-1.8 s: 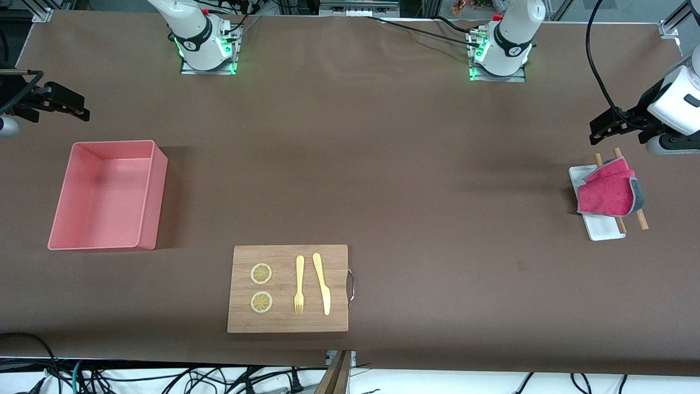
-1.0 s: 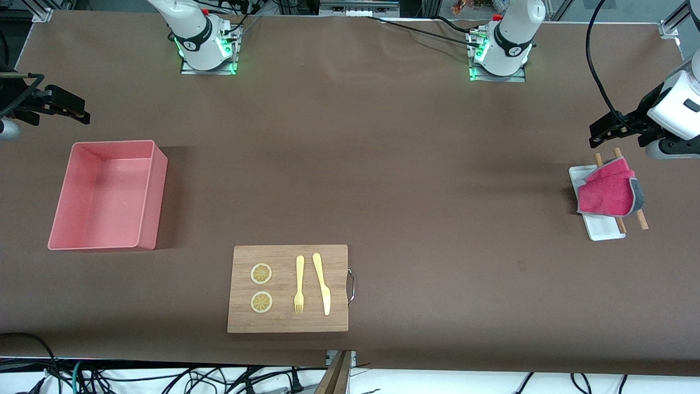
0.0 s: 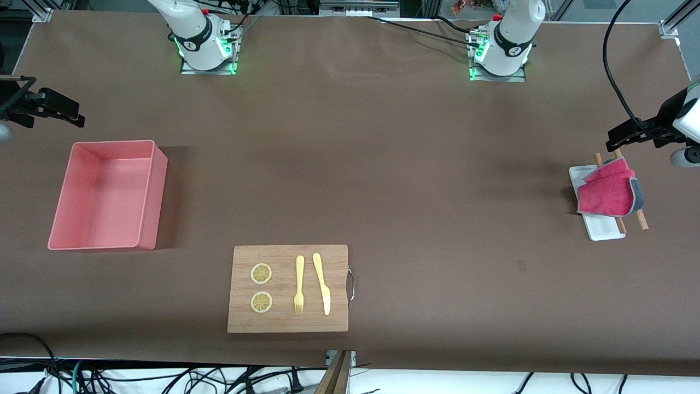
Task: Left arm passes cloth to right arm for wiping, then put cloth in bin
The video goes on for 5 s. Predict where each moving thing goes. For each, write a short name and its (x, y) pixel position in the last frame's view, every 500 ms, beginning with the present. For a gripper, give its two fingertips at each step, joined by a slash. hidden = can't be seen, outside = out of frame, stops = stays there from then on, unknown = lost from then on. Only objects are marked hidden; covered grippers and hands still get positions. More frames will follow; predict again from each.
pink and gray cloth: (610, 189) (610, 189) (610, 189) (610, 189) (609, 189) (608, 191) (581, 198) (499, 202) (400, 204) (326, 191) (284, 172)
robot's left gripper: (610, 147)/(654, 143) (613, 163)/(653, 156) (615, 180)/(650, 174) (621, 183)/(654, 178) (626, 185)/(641, 183) (633, 187)/(634, 187) (629, 191)/(630, 191) (530, 185)/(530, 185) (402, 179)/(402, 178) (300, 164)/(301, 164) (261, 150)/(262, 149)
robot's right gripper: (34, 123)/(81, 123) (34, 123)/(81, 123) (34, 124)/(81, 123) (35, 125)/(82, 125) (37, 129)/(83, 129) (37, 130)/(84, 129) (37, 130)/(84, 130) (40, 134)/(87, 133) (61, 150)/(104, 149) (118, 167)/(153, 174) (176, 172)/(198, 193)

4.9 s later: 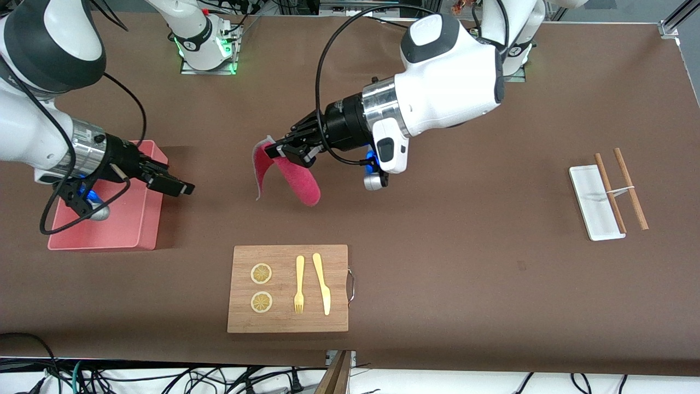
pink and gray cloth: (284, 171) (284, 176) (284, 182) (284, 187) (285, 196) (287, 195) (289, 197) (283, 193) (305, 189) (321, 185) (308, 181)
robot's left gripper: (266, 151)/(266, 150) (258, 154)/(258, 153) (257, 154)/(258, 153) (258, 157)/(258, 156) (259, 158)/(260, 158) (260, 159)/(261, 159) (259, 169)/(265, 152) (292, 200)/(298, 165) (362, 208)/(372, 180) (462, 185)/(484, 168) (539, 152)/(577, 142)
robot's right gripper: (167, 171)/(191, 189) (208, 177)/(220, 206) (246, 170)/(263, 196) (257, 166)/(275, 190) (270, 169)/(273, 173) (271, 171)/(272, 171) (269, 172)/(269, 173) (272, 172)/(272, 173) (289, 171)/(290, 172) (315, 161)/(315, 161) (290, 165)/(291, 165)

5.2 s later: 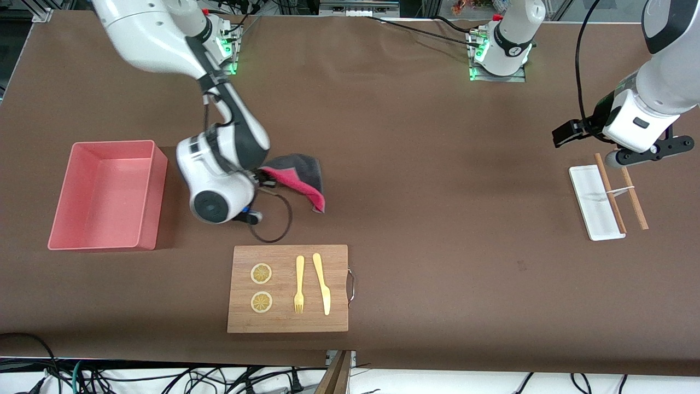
pink and gray cloth: (296, 178) (269, 189) (242, 200) (243, 206) (274, 205) (299, 196) (313, 191) (279, 191) (233, 189) (172, 182) (103, 167)
robot's left gripper: (557, 143)/(597, 134) (557, 137)/(596, 128) (581, 142)/(622, 132) (593, 155)/(635, 145) (595, 151)/(640, 147) (598, 151)/(643, 147) stops
robot's right gripper: (259, 171)/(260, 171) (183, 179)/(183, 179) (177, 184)/(177, 184) (233, 182)/(233, 182) (286, 182)/(286, 182) (319, 183)/(319, 183) (299, 186)/(300, 186) (242, 188)/(243, 189) (189, 187)/(189, 187) (142, 166)/(143, 166) (51, 140)/(52, 140)

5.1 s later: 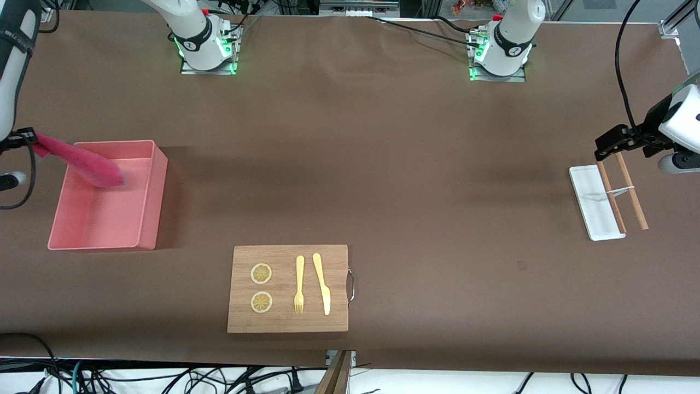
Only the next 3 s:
pink and gray cloth: (84, 163) (93, 184) (114, 197) (116, 206) (112, 216) stops
robot's right gripper: (33, 140)/(34, 139) (44, 168)/(45, 168) (82, 188)/(85, 187) (54, 186)/(81, 178) (36, 160)/(79, 153) (49, 132)/(94, 126) (20, 113)/(67, 110)

